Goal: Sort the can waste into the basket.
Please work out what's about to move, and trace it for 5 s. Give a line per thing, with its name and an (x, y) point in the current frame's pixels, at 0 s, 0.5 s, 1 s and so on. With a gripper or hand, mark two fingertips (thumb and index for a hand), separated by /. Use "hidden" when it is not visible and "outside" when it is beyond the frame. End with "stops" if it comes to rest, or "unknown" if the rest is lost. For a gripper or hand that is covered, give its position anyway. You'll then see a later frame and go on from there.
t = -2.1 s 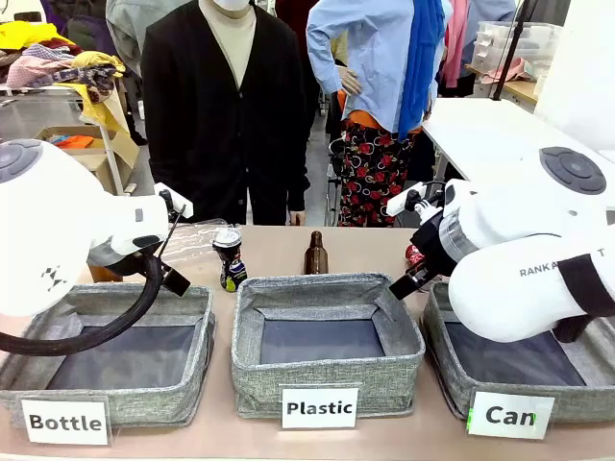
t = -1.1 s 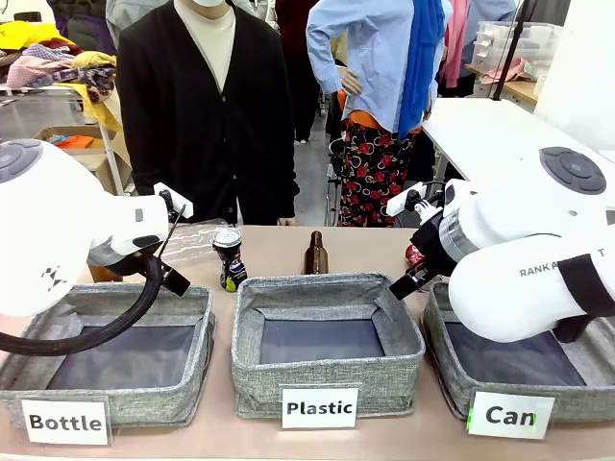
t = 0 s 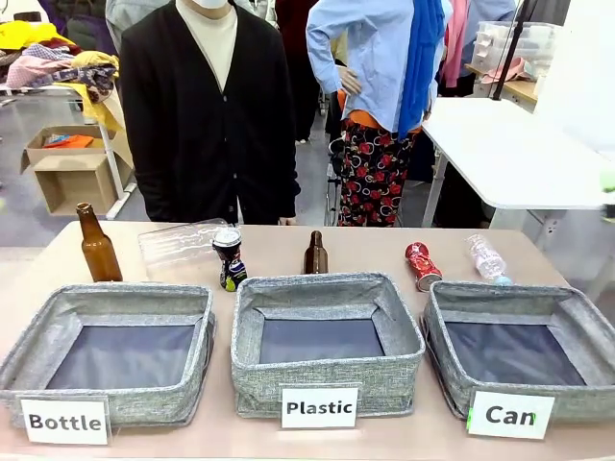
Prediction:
dark brown glass bottle: (316, 258) (316, 258) (316, 258) (316, 258) (316, 258) (316, 258) (316, 258) (316, 256) (277, 195) (220, 187) (165, 222)
hand on the left: outside outside outside outside outside outside outside (209, 219)/(199, 227) (244, 178)/(250, 191) (224, 169)/(233, 190) (169, 203)/(186, 218)
hand on the right: (282, 225)/(288, 230) (282, 225)/(288, 230) (282, 225)/(288, 230) (283, 224)/(290, 230) (284, 224)/(292, 229) (294, 221)/(301, 225) (303, 226)/(322, 229) (303, 240)/(322, 245) (275, 178)/(288, 186) (232, 159)/(235, 178) (267, 198)/(269, 210)
robot's left gripper: (12, 212)/(7, 219) outside outside outside outside (95, 230)/(90, 200) (156, 251)/(147, 219) (162, 222)/(144, 194) (197, 210)/(174, 190) (204, 235)/(187, 215) (76, 191)/(83, 171)
robot's right gripper: (592, 212)/(585, 181) outside outside outside stops

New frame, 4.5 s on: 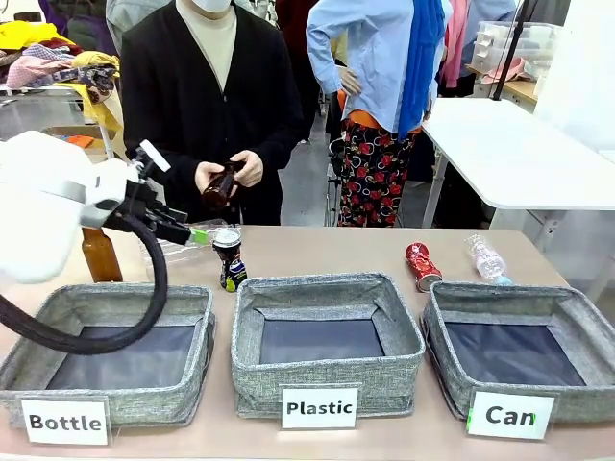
dark brown glass bottle: (220, 187) (165, 222) (116, 321) (121, 358) (120, 373) stops
large clear plastic bottle: (187, 244) (187, 244) (187, 244) (187, 244) (187, 244) (187, 244) (187, 244) (187, 244) (187, 244) (198, 224) (224, 175)
hand on the left: (224, 169)/(233, 190) (169, 203)/(186, 218) (113, 308)/(141, 315) (112, 312)/(130, 320) (194, 226)/(191, 234) outside outside outside outside (186, 205)/(205, 198) (194, 178)/(224, 166)
hand on the right: (232, 159)/(235, 178) (267, 198)/(269, 210) (271, 209)/(276, 217) (269, 211)/(273, 219) (269, 220)/(272, 226) (268, 222)/(272, 228) (271, 222)/(275, 228) (274, 223)/(279, 229) (279, 223)/(283, 228) (282, 223)/(287, 228) (284, 223)/(289, 228)
robot's left gripper: (204, 235)/(187, 215) (76, 191)/(83, 171) outside outside outside (68, 220)/(84, 201) (183, 253)/(177, 228) (200, 244)/(185, 223) (202, 251)/(189, 225) (174, 230)/(168, 205) outside

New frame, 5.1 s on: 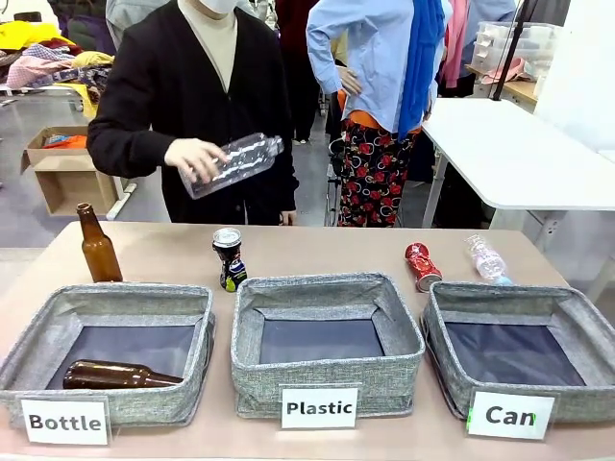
large clear plastic bottle: (230, 165) (291, 231) (320, 304) (322, 323) (324, 324) stops
hand on the left: (195, 173)/(228, 159) (247, 236)/(286, 230) (280, 267)/(314, 267) outside outside outside outside outside outside outside outside
hand on the right: (284, 223)/(289, 228) (285, 222)/(289, 227) outside outside outside (279, 224)/(285, 229) (285, 224)/(292, 229) (297, 224)/(304, 229) (343, 220)/(352, 222) (424, 226)/(445, 223) (458, 244)/(489, 239)
robot's left gripper: outside outside outside (49, 184)/(47, 171) (129, 205)/(113, 188) (201, 252)/(185, 230) (219, 258)/(205, 239) (233, 259)/(220, 241) (240, 269)/(231, 250) (249, 256)/(248, 252) (251, 255)/(250, 253)

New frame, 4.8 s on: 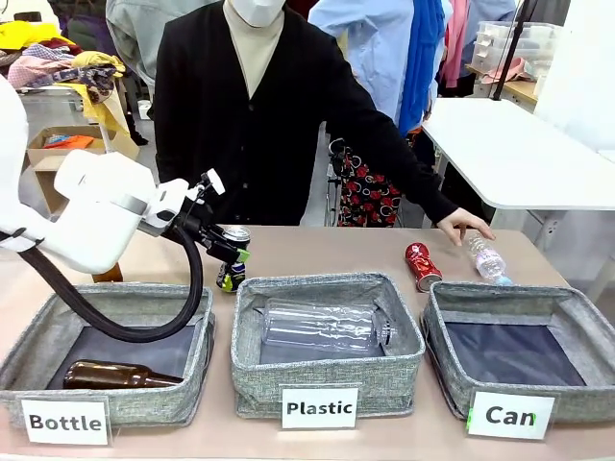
small plastic bottle with blue cap: (488, 260) (487, 259) (426, 202) (351, 240) (321, 287) (322, 338) (324, 360) stops
crushed black Pepsi can: (233, 259) (229, 247) (158, 259) (111, 274) (110, 274) (138, 264) (229, 254) (373, 238) (471, 258) (512, 285) (525, 307)
hand on the right: (458, 244)/(493, 238) (456, 245)/(482, 240) (401, 209)/(420, 195) (344, 218)/(362, 230) (320, 217)/(335, 234) (317, 208)/(327, 216) outside outside outside outside outside
robot's left gripper: (251, 255)/(250, 253) (249, 247)/(246, 239) (181, 261)/(185, 250) (101, 289)/(118, 273) (121, 287)/(138, 271) (171, 274)/(187, 256) (219, 277)/(229, 257) (404, 253)/(407, 232) (519, 284)/(519, 262) (534, 308)/(534, 287) (548, 322)/(548, 276)

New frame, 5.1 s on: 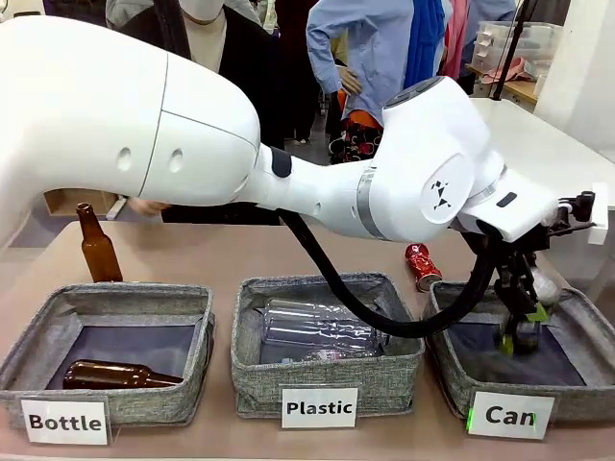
amber glass bottle: (99, 249) (99, 249) (110, 277) (121, 305) (133, 333) (129, 339) (127, 343) stops
crushed black Pepsi can: (529, 312) (492, 348) stops
hand on the left: (167, 206)/(151, 213) (108, 233)/(76, 247) (117, 261)/(92, 281) (126, 288)/(107, 315) (135, 315)/(123, 349) (175, 236)/(162, 253) (209, 221)/(198, 229) outside outside outside outside
robot's left gripper: (550, 319)/(550, 284) (552, 318)/(553, 268) (536, 323)/(539, 274) (447, 285)/(445, 243) (380, 257)/(374, 220) (383, 263)/(375, 227) (339, 248)/(326, 227) (218, 187)/(207, 204) (72, 217)/(77, 257) (36, 224)/(46, 266) (45, 225)/(54, 266)
robot's right gripper: outside outside outside outside outside outside outside (556, 260)/(558, 206) (516, 266)/(519, 210) (525, 263)/(525, 209) (523, 263)/(525, 208)

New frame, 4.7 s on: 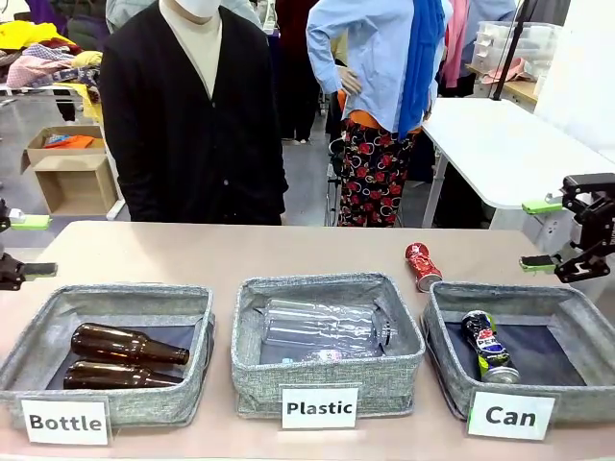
robot's right gripper: (523, 263)/(525, 208) (523, 263)/(525, 208) (516, 260)/(514, 208) (473, 225)/(433, 199) (472, 224)/(428, 213) (465, 234)/(422, 231) (453, 241)/(417, 246) (442, 259)/(407, 261) (431, 268)/(401, 269) (421, 270)/(416, 270) (423, 269)/(417, 270)

